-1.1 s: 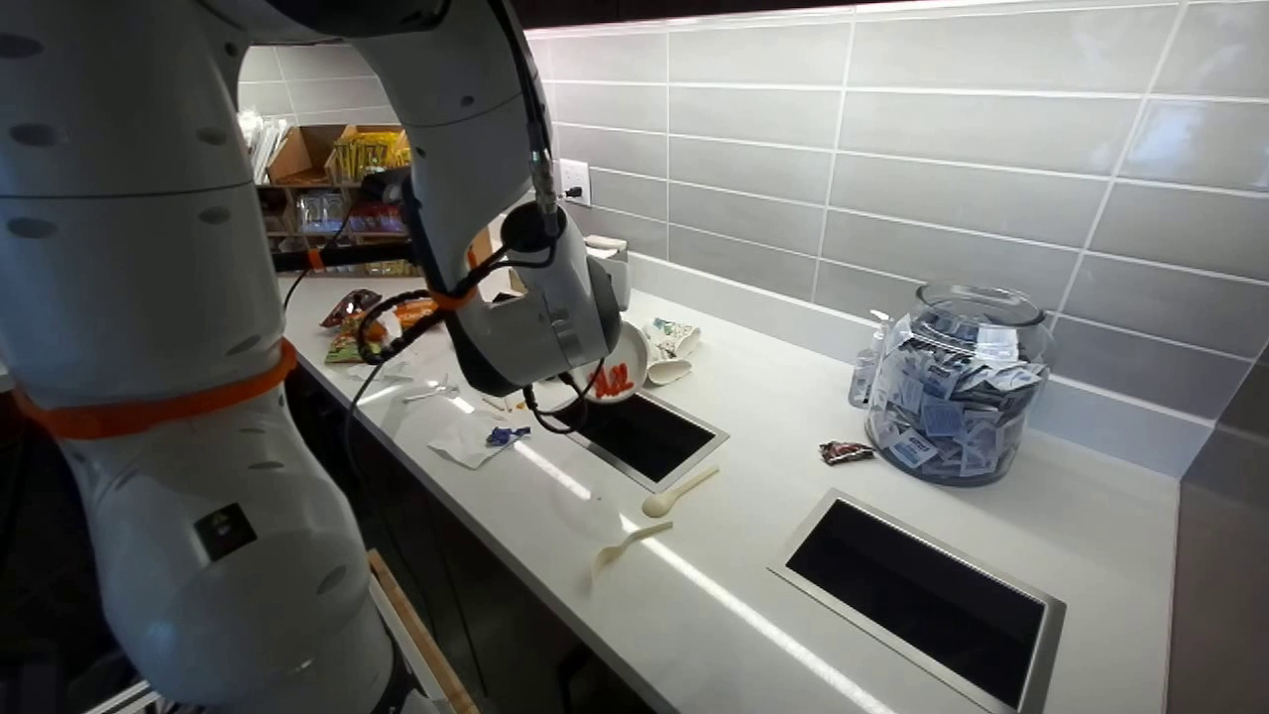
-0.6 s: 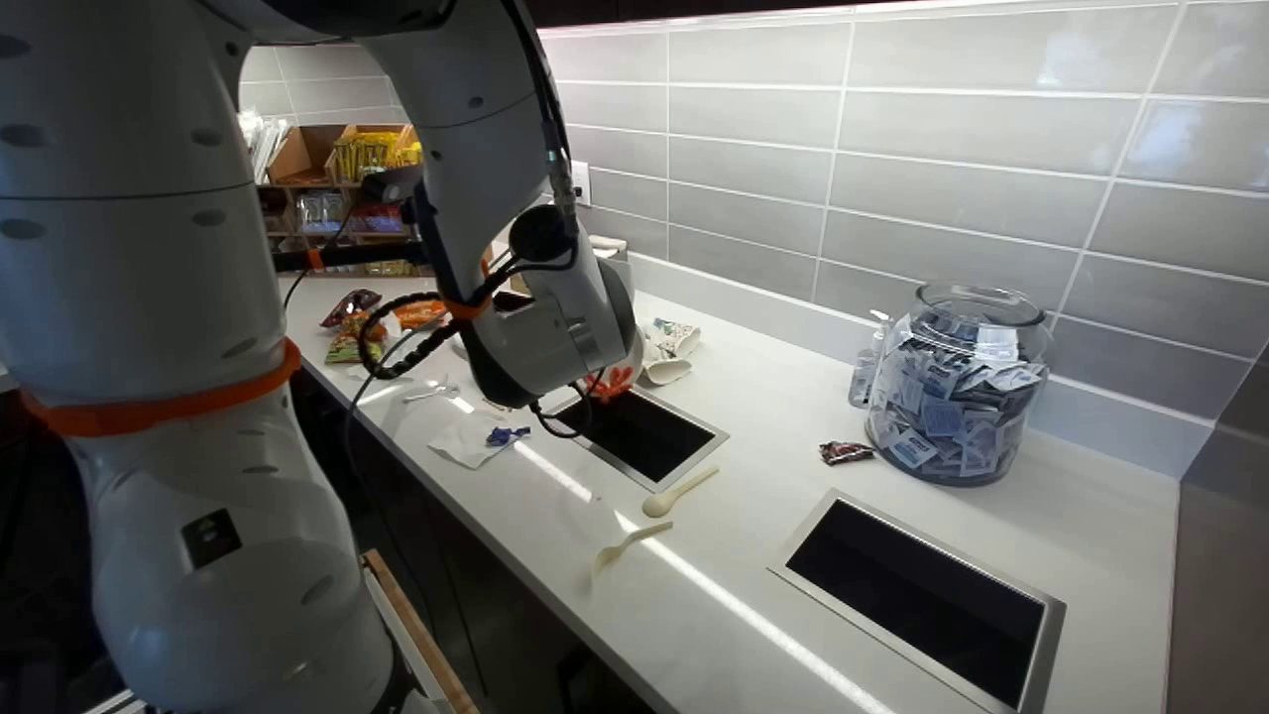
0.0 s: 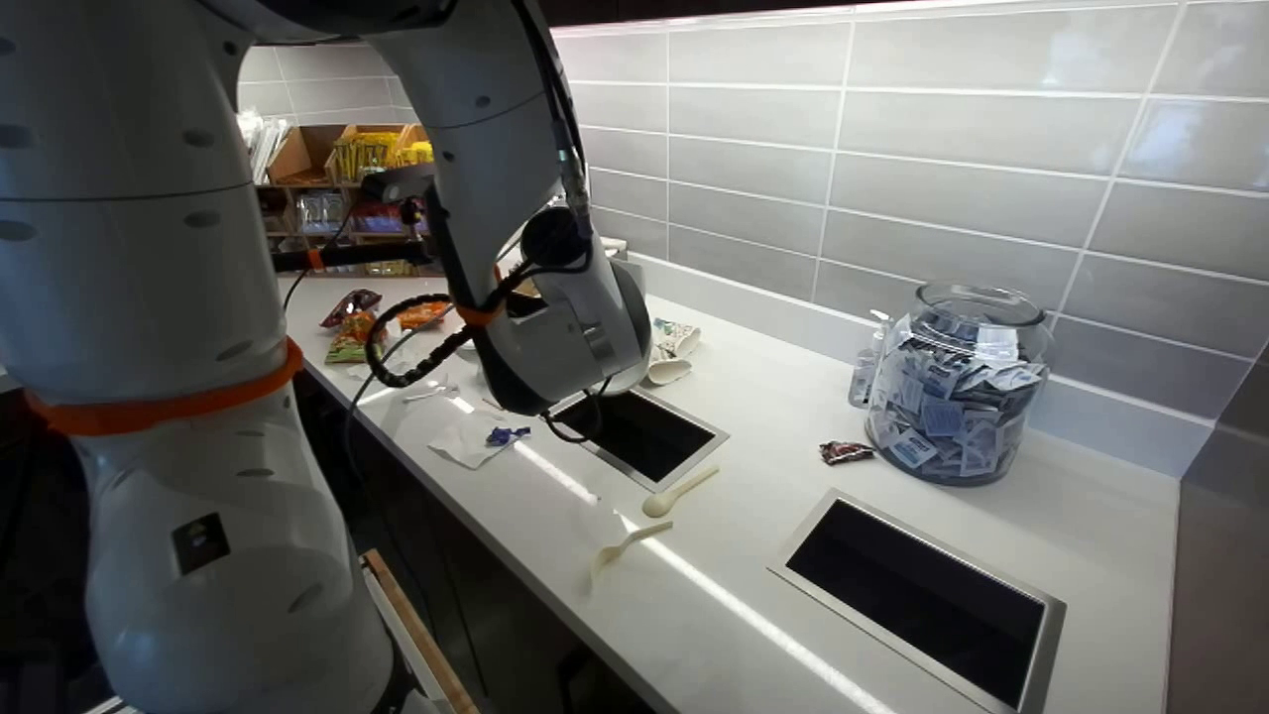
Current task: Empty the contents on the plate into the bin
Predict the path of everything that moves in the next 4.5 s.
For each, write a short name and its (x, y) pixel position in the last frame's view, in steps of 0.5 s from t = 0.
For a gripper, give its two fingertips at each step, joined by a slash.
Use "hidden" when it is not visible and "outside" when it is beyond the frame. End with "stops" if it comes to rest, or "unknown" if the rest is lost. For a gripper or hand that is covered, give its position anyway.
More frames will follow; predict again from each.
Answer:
white paper plate: (609, 357) (604, 360) (599, 377) (609, 399) (618, 421) (620, 430) (604, 428) (588, 441) (573, 466) (566, 492)
gripper: (589, 325)/(588, 324) (580, 330)/(579, 329) (574, 347)/(573, 346) (575, 376)/(573, 376) (588, 393)/(587, 392) (589, 403)/(588, 403) (576, 391)/(575, 390) (563, 405)/(562, 405) (550, 429)/(549, 428) (553, 437)/(542, 432)

